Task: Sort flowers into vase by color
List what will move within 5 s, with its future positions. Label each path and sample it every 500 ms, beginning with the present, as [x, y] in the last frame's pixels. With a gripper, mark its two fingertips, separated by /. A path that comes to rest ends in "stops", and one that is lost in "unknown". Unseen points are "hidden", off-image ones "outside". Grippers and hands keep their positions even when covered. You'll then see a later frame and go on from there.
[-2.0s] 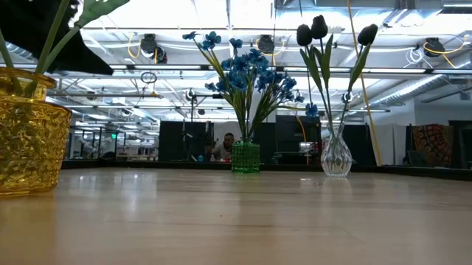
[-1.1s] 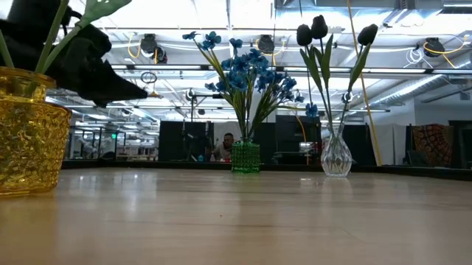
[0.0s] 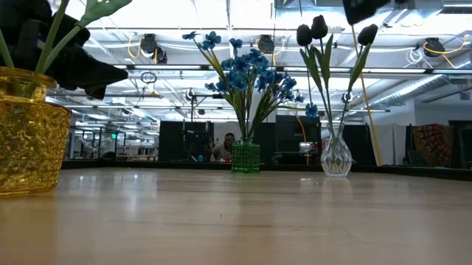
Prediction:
robot's left gripper: [126, 77]/[126, 77] [118, 65]/[118, 65] [108, 59]/[108, 59] [109, 60]/[109, 60] [102, 55]/[102, 55] [105, 57]/[105, 57] stops
robot's right gripper: outside [350, 43]/[350, 43] [348, 66]/[348, 66] [350, 84]/[350, 84] [355, 76]/[355, 76] [364, 69]/[364, 69] [371, 60]/[371, 60] [374, 58]/[374, 58] [375, 67]/[375, 67] [375, 73]/[375, 73] [382, 64]/[382, 64]

